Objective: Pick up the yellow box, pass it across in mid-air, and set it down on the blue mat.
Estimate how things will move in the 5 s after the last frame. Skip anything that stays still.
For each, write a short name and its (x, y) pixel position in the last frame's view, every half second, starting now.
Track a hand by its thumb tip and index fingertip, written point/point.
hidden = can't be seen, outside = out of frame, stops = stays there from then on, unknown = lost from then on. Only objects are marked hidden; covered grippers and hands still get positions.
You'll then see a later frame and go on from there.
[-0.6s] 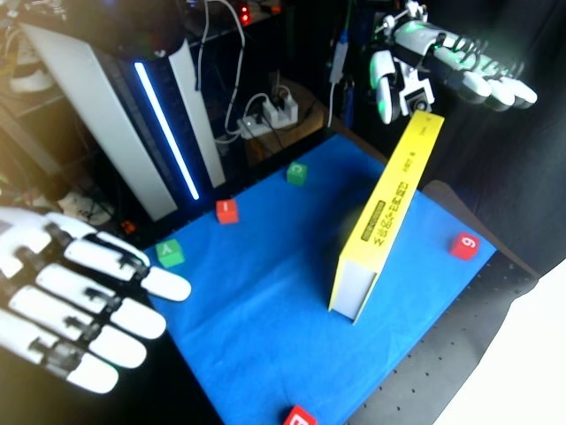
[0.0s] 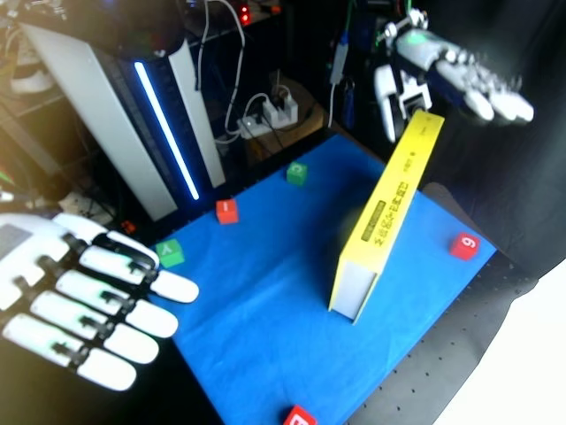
yellow book-like box: (379, 220) (374, 209) (368, 197) (352, 195) (295, 225) (301, 218) (297, 225) (287, 242) (266, 257) (259, 285) (264, 285)
left white robot hand: (155, 261)/(193, 293) (157, 252)/(200, 279) (160, 243)/(207, 265) (174, 225)/(228, 240) (237, 173)/(310, 173) (240, 196)/(296, 219) (222, 212)/(269, 241) (197, 229)/(242, 259) (171, 246)/(212, 280) (173, 275)/(223, 325) (180, 268)/(261, 334)
right white robot hand: (392, 137)/(488, 116) (383, 126)/(468, 111) (373, 115)/(448, 107) (360, 112)/(421, 115) (327, 140)/(364, 174) (323, 130)/(352, 160) (327, 127)/(378, 139) (344, 129)/(442, 113) (366, 129)/(471, 92) (377, 125)/(483, 86) (382, 118)/(492, 75)

